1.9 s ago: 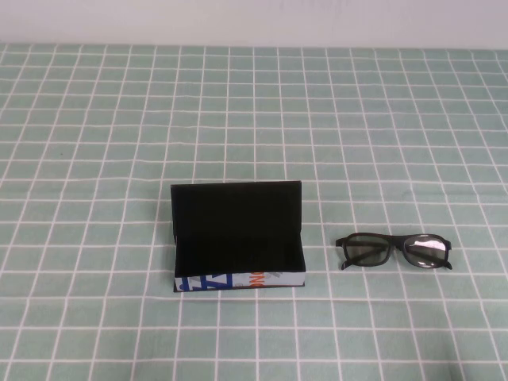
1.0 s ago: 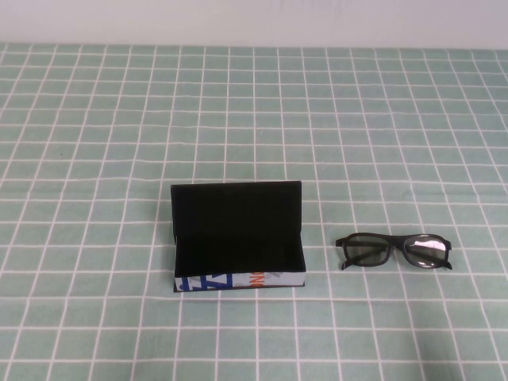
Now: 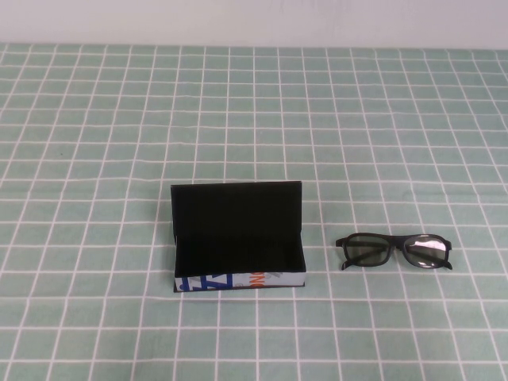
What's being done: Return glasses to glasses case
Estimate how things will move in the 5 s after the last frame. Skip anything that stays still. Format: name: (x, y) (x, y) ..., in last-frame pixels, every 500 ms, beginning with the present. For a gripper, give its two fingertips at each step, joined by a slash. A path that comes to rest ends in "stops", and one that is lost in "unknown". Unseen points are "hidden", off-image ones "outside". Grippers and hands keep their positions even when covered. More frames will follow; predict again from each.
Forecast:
robot's right gripper: outside outside outside (477, 129)/(477, 129) (391, 207)/(391, 206) (401, 224)/(405, 198) (379, 229)/(382, 205) (356, 223)/(361, 201) (383, 221)/(385, 197) (404, 246)/(403, 222) (399, 254)/(399, 236)

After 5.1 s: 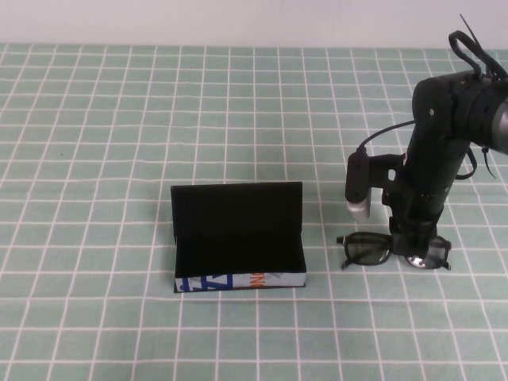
black glasses: (395, 250) (399, 245) (351, 196) (301, 205) (263, 238) (247, 248) (240, 253) stops
robot's right gripper: (399, 251)/(399, 239) (403, 248)/(403, 247) (360, 185)/(360, 184) (296, 215)/(296, 213) (270, 247)/(270, 246) (237, 246)/(237, 245) (247, 247)/(247, 245) (246, 250)/(245, 243) (246, 248)/(245, 239) (257, 141)/(257, 141) (328, 35)/(328, 35)

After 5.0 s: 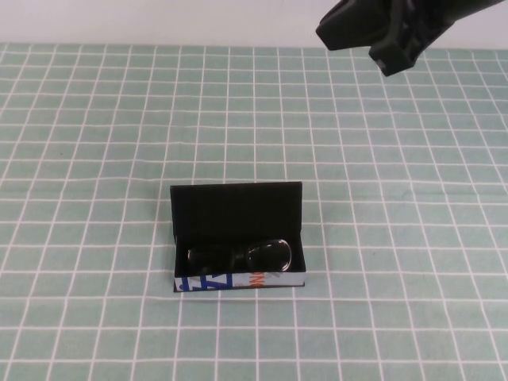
black glasses case: (238, 236) (238, 236) (238, 236) (238, 236) (238, 236) (238, 236) (241, 234) (242, 242) (242, 252) (240, 255) (237, 257)
robot's left gripper: outside outside outside (0, 234)/(0, 234) (115, 262)/(115, 262) (179, 306)/(179, 306) (209, 280)/(209, 280) (211, 279)/(211, 279) (210, 278)/(210, 278) (207, 280)/(207, 280) (209, 228)/(209, 228)
robot's right gripper: (328, 35)/(328, 35) (333, 27)/(333, 27) (325, 27)/(325, 27) (293, 40)/(294, 40) (248, 109)/(248, 109) (236, 122)/(237, 122) (249, 150)/(249, 150) (248, 188)/(248, 188) (244, 204)/(244, 204) (229, 238)/(229, 238) (232, 212)/(232, 212)

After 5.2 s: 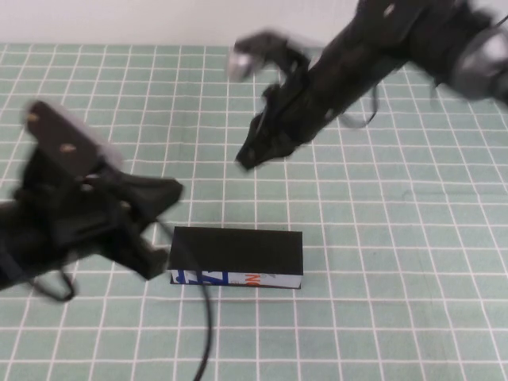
robot's left gripper: (177, 190)/(177, 190) (88, 296)/(88, 296) (19, 260)/(19, 260) (24, 266)/(24, 266) (26, 267)/(26, 267) (26, 268)/(26, 268) (6, 280)/(6, 280) outside outside stops
robot's right gripper: (245, 162)/(245, 162) (355, 11)/(355, 11) outside outside outside outside outside outside outside outside outside

